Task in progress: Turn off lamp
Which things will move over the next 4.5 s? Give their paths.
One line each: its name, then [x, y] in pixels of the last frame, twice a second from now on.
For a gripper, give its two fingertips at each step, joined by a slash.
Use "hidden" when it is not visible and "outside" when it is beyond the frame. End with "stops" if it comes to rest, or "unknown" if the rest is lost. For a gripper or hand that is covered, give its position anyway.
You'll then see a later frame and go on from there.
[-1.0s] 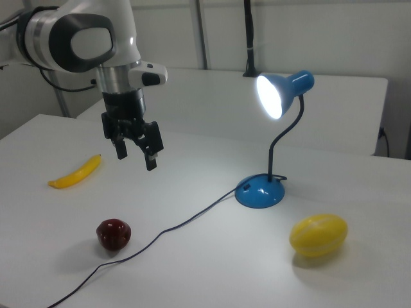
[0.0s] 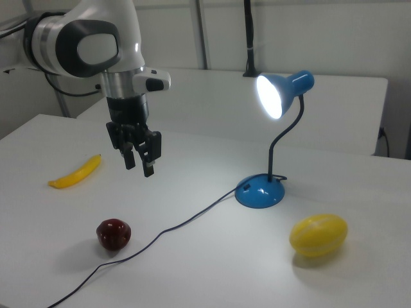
gripper: [151, 174]/[133, 168] [157, 170]/[157, 170] [183, 153]/[183, 153] [214, 163]/[213, 163] [242, 182]/[242, 182] [251, 186]/[251, 185] [249, 187]/[249, 187] [249, 187]/[249, 187] [245, 190]/[245, 190] [238, 194]/[238, 194]

